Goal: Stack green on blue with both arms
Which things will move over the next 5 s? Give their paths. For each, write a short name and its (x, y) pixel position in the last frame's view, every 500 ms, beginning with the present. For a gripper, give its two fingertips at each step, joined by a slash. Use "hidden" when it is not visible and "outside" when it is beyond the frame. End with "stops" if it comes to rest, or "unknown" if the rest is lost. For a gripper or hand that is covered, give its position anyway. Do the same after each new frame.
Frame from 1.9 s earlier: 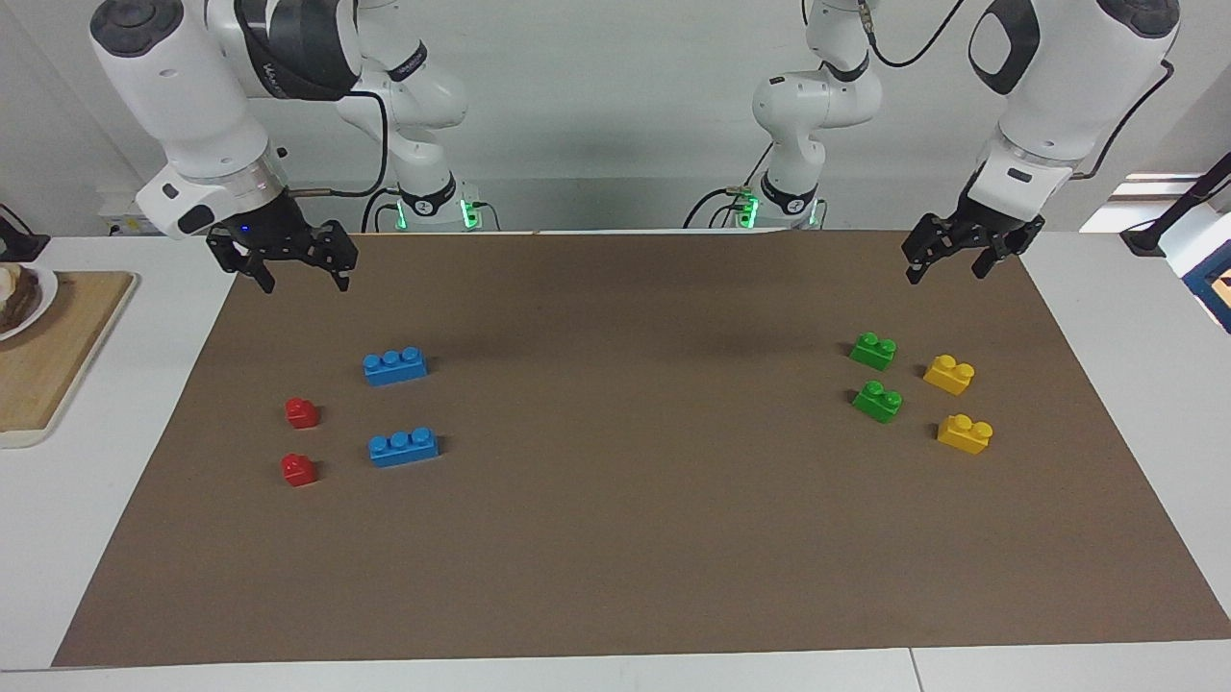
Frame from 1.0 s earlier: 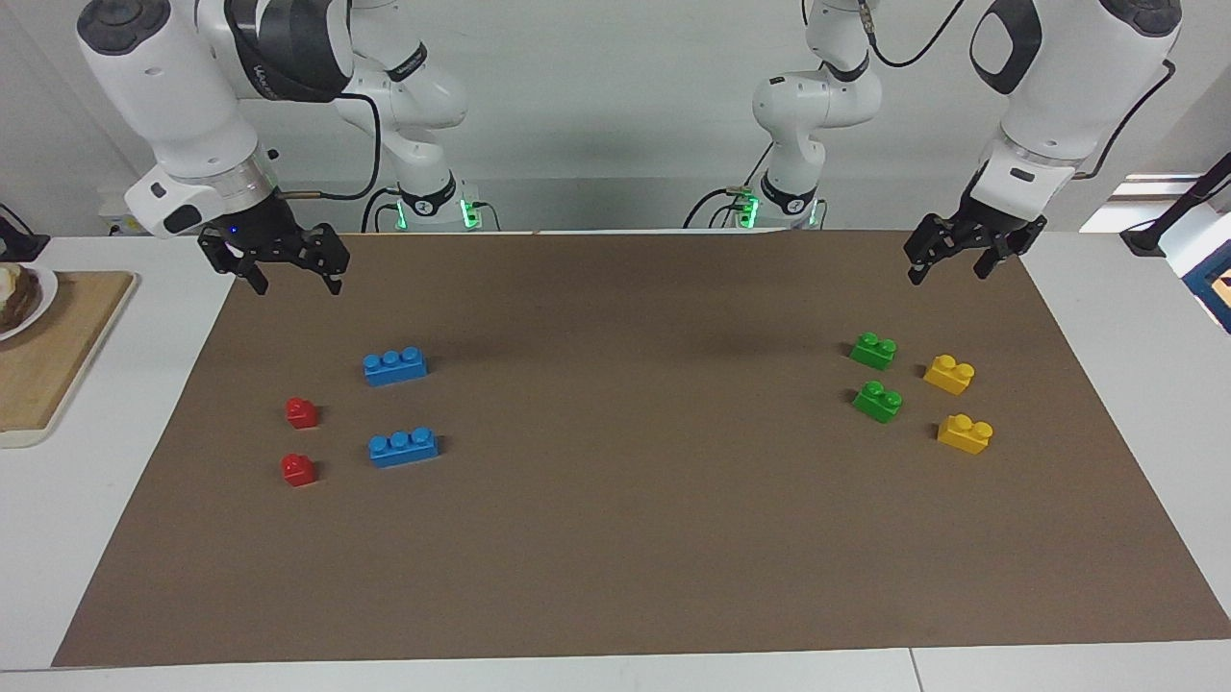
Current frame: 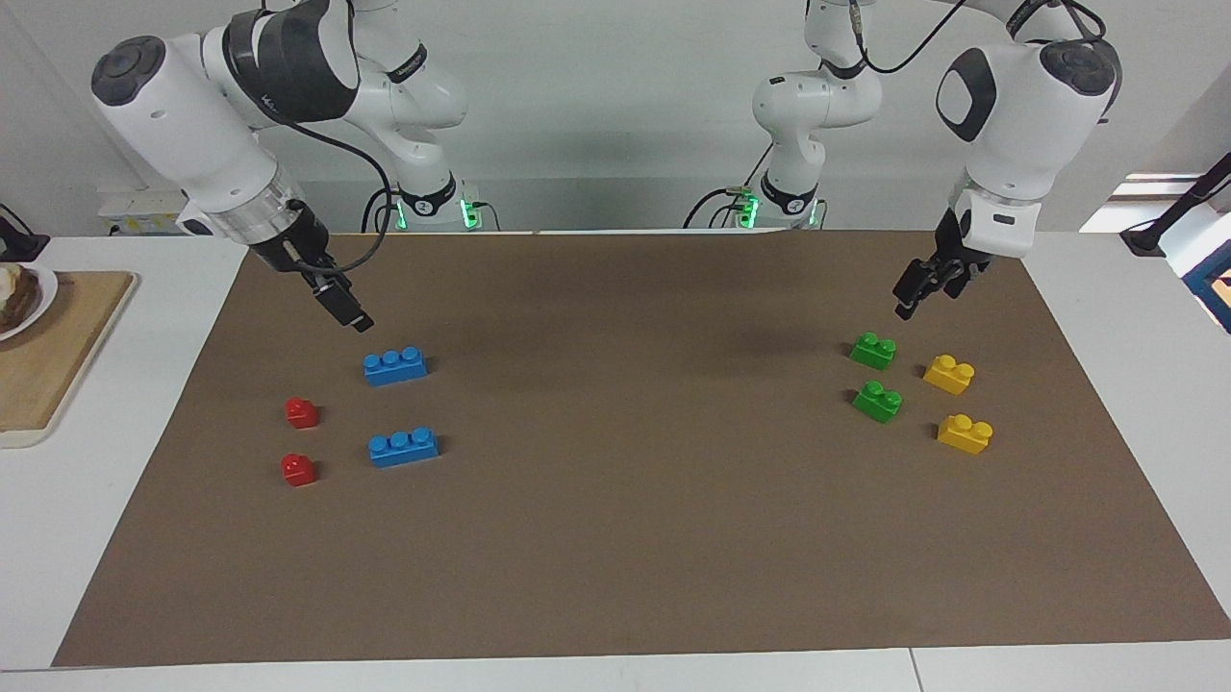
green brick: (877, 402) (877, 402) (877, 402) (877, 402) (877, 402) (877, 402) (875, 400) (854, 387) (813, 371) (793, 363) (783, 352)
robot's left gripper: (902, 324)/(941, 300) (895, 377)/(915, 342) (897, 411)/(913, 375) (890, 426)/(903, 389) (885, 429)/(897, 393) (885, 421)/(890, 407) (889, 423)/(894, 409) (872, 411)/(874, 394) (822, 388)/(822, 370) (810, 384)/(809, 366) (803, 371)/(800, 353)
robot's right gripper: (367, 300)/(374, 342) (363, 359)/(363, 405) (374, 390)/(375, 436) (379, 418)/(381, 463) (383, 431)/(387, 475) (390, 432)/(395, 475) (388, 431)/(392, 474) (378, 431)/(379, 474) (380, 431)/(381, 474) (383, 436)/(384, 470) (388, 446)/(389, 464)

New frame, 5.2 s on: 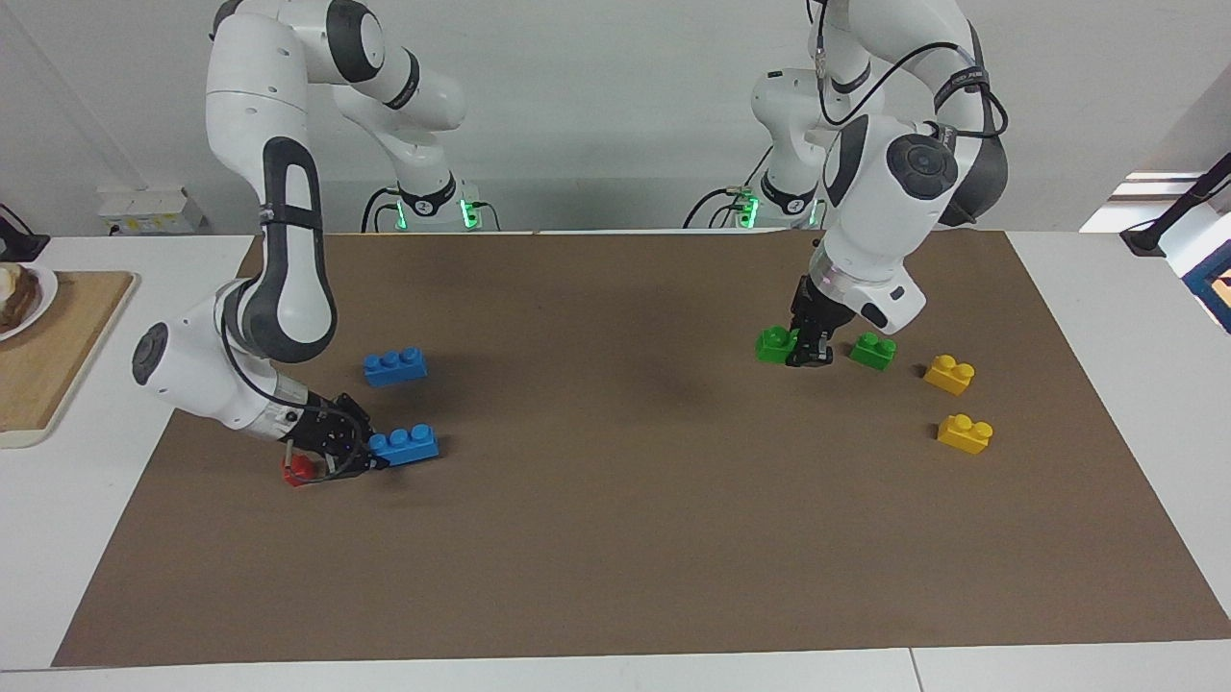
long blue brick: (404, 446) (467, 439) (578, 425) (630, 409) (634, 399) (628, 395) stops
green brick: (779, 346) (771, 340) (770, 340) (752, 337) (714, 343) (691, 353) (658, 373) (644, 379) (633, 379) stops
robot's left gripper: (791, 361)/(789, 343) (788, 359)/(785, 341) (785, 359)/(782, 340) (765, 355)/(761, 336) (738, 356)/(734, 338) (704, 372)/(701, 354) (679, 385)/(676, 368) (659, 395)/(657, 378) (643, 394)/(642, 378) stops
robot's right gripper: (387, 447)/(387, 465) (471, 439)/(472, 458) (594, 413)/(595, 432) (614, 404)/(614, 422) (614, 397)/(614, 414) (606, 392)/(607, 408) stops

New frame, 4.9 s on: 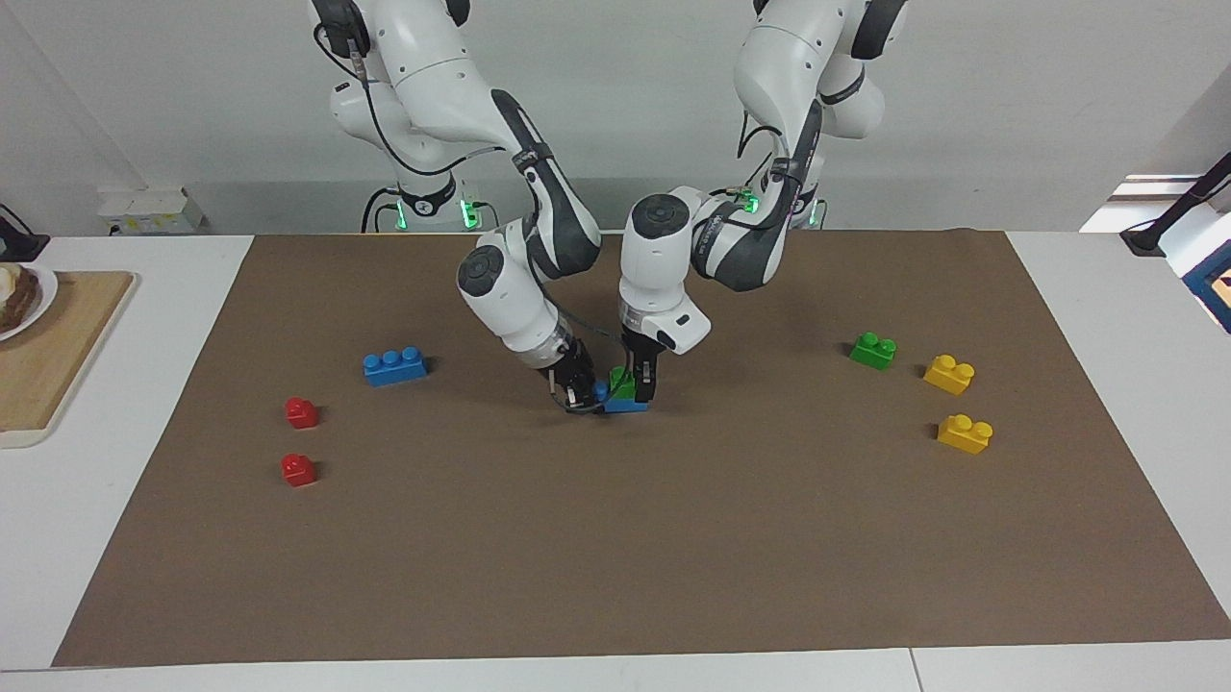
robot's left gripper: (641, 401)/(640, 378) (676, 386)/(675, 343) (763, 385)/(764, 339) (844, 384)/(871, 345) (916, 360)/(966, 339) (926, 311)/(989, 302) (928, 294)/(992, 286) (927, 280)/(992, 273) stops
robot's right gripper: (600, 394)/(601, 411) (591, 386)/(592, 422) (556, 401)/(555, 442) (501, 408)/(509, 446) (439, 414)/(463, 439) (401, 408)/(439, 425) (333, 381)/(382, 391) (306, 300)/(368, 306) (291, 258)/(356, 264) stops

